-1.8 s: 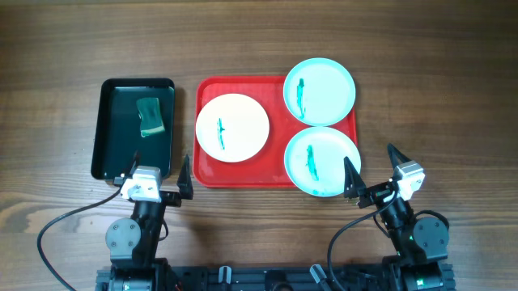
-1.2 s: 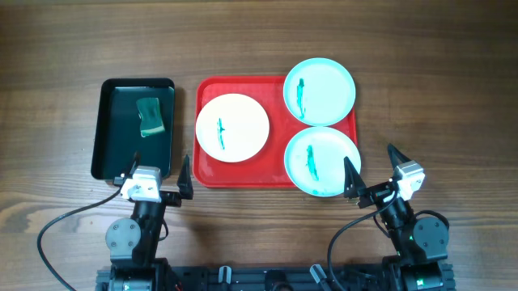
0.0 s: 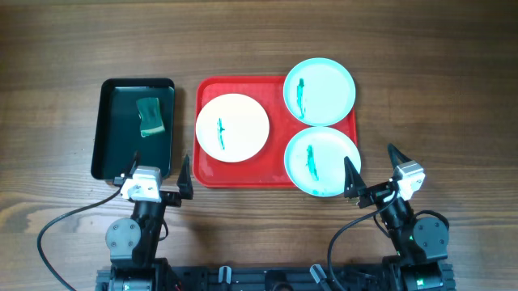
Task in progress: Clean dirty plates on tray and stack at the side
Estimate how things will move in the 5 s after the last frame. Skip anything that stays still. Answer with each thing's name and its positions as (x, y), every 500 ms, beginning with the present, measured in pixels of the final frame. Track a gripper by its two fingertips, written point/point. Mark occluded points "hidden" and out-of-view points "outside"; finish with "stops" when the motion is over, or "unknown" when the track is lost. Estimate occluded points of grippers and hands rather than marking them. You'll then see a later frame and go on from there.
robot's left gripper: (140, 152)/(183, 155) (140, 152)/(183, 155) (140, 152)/(183, 155) (140, 152)/(183, 155) (135, 151)/(180, 153) (121, 125)/(170, 127) (150, 112)/(191, 111) (150, 124)/(189, 113) (128, 133)/(166, 112) (127, 127)/(154, 113) (140, 116)/(144, 115)
robot's right gripper: (347, 157)/(387, 145) (347, 157)/(387, 145) (347, 156)/(388, 144) (353, 153)/(395, 144) (348, 152)/(388, 142) (331, 118)/(369, 105) (300, 93)/(332, 83) (268, 106)/(290, 106) (260, 124)/(273, 124) (265, 123)/(266, 123) (266, 124)/(266, 124)

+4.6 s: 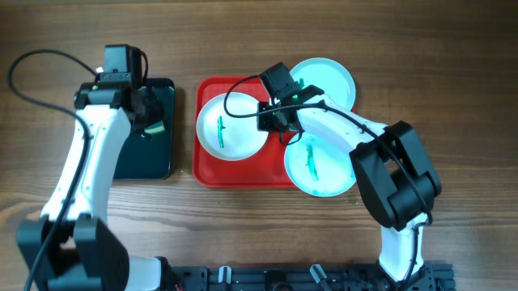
green sponge: (150, 116) (150, 116) (150, 118) (151, 122) (182, 106) (213, 124) (215, 130) (220, 132) (235, 136) (220, 132) (232, 136)
robot's left gripper: (135, 123)/(152, 115) (137, 115)/(146, 113) (149, 117)/(158, 116) (154, 118)/(154, 118) (161, 102)/(161, 102) (217, 120)/(217, 120) (214, 123)/(214, 123) (215, 124)/(215, 124) (243, 130)/(243, 130) (206, 133)/(206, 133) (239, 145)/(239, 145)

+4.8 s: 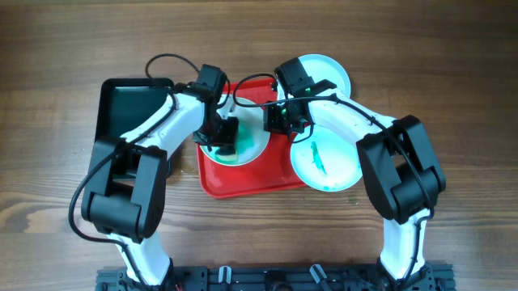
green sponge: (228, 145) (237, 122) (226, 126) (229, 119) (241, 122) (240, 128) (224, 128) (224, 119) (196, 103) (199, 108) (202, 112)
white plate: (234, 131) (236, 122) (231, 127) (231, 124) (231, 123) (231, 124) (231, 124) (230, 124) (269, 103) (272, 92) (268, 99)
robot's left gripper: (231, 144)/(231, 144) (237, 112)/(237, 112) (223, 122)/(223, 122) (229, 107)/(229, 107) (246, 145)/(246, 145) (222, 109)/(222, 109) (253, 124)/(253, 124) (215, 111)/(215, 111) (187, 90)/(187, 90) (194, 101)/(194, 100) (196, 101)/(196, 101)
robot's right gripper: (266, 129)/(266, 129) (269, 126)/(269, 126) (264, 128)/(264, 128) (263, 128)/(264, 128) (263, 128)/(264, 128) (263, 127)/(264, 127) (263, 128)/(263, 128) (263, 128)/(263, 128) (304, 104)/(304, 104) (304, 97)/(304, 97) (295, 103)/(296, 103)

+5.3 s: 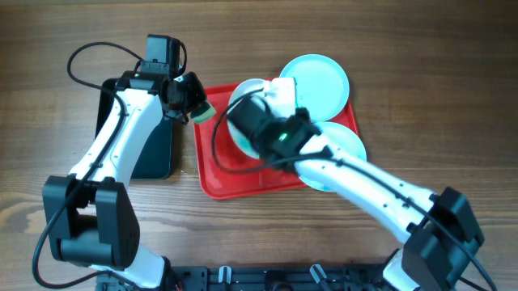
green sponge: (202, 112) (202, 112) (215, 116) (228, 121) (237, 125) (241, 128) (244, 132) (223, 119) (203, 115) stops
white plate: (259, 118) (231, 136) (234, 131) (236, 127) (237, 126) (236, 130) (235, 134) (233, 133) (257, 118) (266, 92) (265, 80)
robot's left gripper: (196, 101)/(197, 101) (197, 101)/(197, 101) (220, 116)/(221, 116) (225, 125)/(226, 125) (240, 117)/(240, 117) (240, 110)/(240, 110) (249, 131)/(249, 131) (221, 112)/(221, 112) (198, 106)/(199, 106) stops
robot's right gripper: (290, 113)/(290, 113) (265, 131)/(265, 131) (270, 130)/(270, 130) (269, 130)/(270, 130) (270, 131)/(270, 131) (269, 132)/(269, 132) (267, 134)/(267, 134) (267, 135)/(267, 135) (295, 113)/(295, 113) (308, 91)/(308, 91) (297, 88)/(297, 88)

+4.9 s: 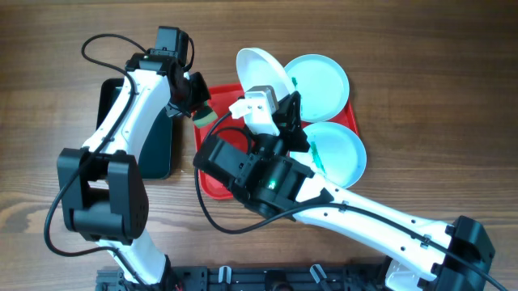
white plate: (265, 79) (286, 81) (350, 78) (405, 79) (405, 103) stops
light blue plate: (328, 157) (328, 157) (328, 157) (328, 157) (328, 157) (328, 157) (326, 157) (320, 159) (314, 161) stops
red tray: (276, 135) (276, 135) (276, 135) (276, 135) (276, 135) (276, 135) (275, 134) (273, 130) (271, 127) stops
robot's right gripper: (296, 89)/(296, 89) (298, 103)/(299, 103) (363, 88)/(363, 88) (446, 102)/(447, 103) (437, 130)/(437, 131) (399, 106)/(411, 112) (352, 107)/(365, 106) (350, 119)/(350, 119) (348, 132)/(348, 132) (347, 127)/(356, 131) (347, 123)/(348, 123)

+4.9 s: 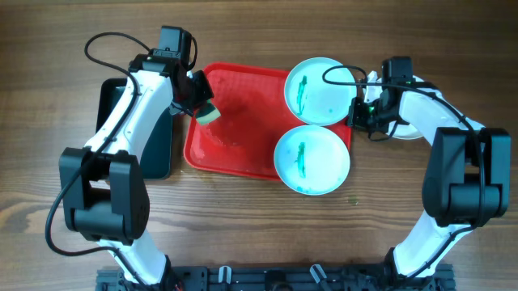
green sponge: (207, 113) (207, 113) (207, 112) (207, 112) (207, 112) (207, 112) (205, 110) (210, 112) (219, 126) (226, 135) (229, 139)
light blue plate: (312, 160) (317, 155) (318, 154) (318, 154) (319, 150) (312, 143) (275, 124) (241, 131) (237, 132) stops
light blue plate: (321, 91) (318, 86) (316, 86) (316, 86) (316, 80) stops
robot's left gripper: (202, 103)/(203, 103) (202, 103)/(203, 103) (203, 102)/(203, 102) (203, 102)/(203, 102) (203, 102)/(203, 102) (203, 102)/(203, 102) (201, 98)/(201, 98) (214, 99)/(214, 99) (219, 123)/(219, 123) (246, 138)/(246, 138) (221, 126)/(221, 126)
robot's right gripper: (348, 124)/(348, 124) (349, 116)/(350, 117) (342, 118)/(354, 118) (347, 134)/(361, 138) (355, 155)/(355, 155) (357, 160)/(358, 160) (305, 120)/(305, 120) (273, 132)/(273, 132) (269, 132)/(269, 132) stops

